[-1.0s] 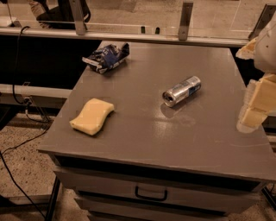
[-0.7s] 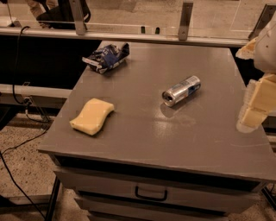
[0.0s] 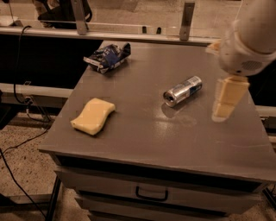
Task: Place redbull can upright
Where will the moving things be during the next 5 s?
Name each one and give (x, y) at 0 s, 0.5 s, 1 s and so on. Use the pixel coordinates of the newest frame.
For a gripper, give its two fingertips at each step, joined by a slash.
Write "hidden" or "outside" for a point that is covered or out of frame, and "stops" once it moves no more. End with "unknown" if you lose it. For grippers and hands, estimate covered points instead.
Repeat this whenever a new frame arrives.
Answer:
Red Bull can: (182, 91) (182, 91) (182, 91) (181, 90) (178, 87) (176, 84) (175, 79) (176, 73) (174, 64) (173, 70) (172, 76)
robot gripper: (218, 119)/(207, 50) (200, 112)/(175, 53) (192, 108)/(159, 60) (187, 105)/(152, 66) (181, 99)/(155, 71) (175, 93)/(159, 75) (174, 85)/(161, 70) (173, 76)/(164, 60) (169, 64)/(166, 49) (166, 67)/(168, 52) (166, 73)/(168, 59)

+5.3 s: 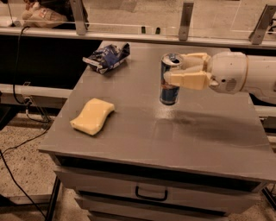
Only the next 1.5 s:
Red Bull can: (171, 79) (174, 88) (176, 92) (177, 92)
robot gripper: (166, 77)/(169, 63) (169, 88)/(172, 73) (179, 103)/(188, 70) (188, 114)/(203, 63)

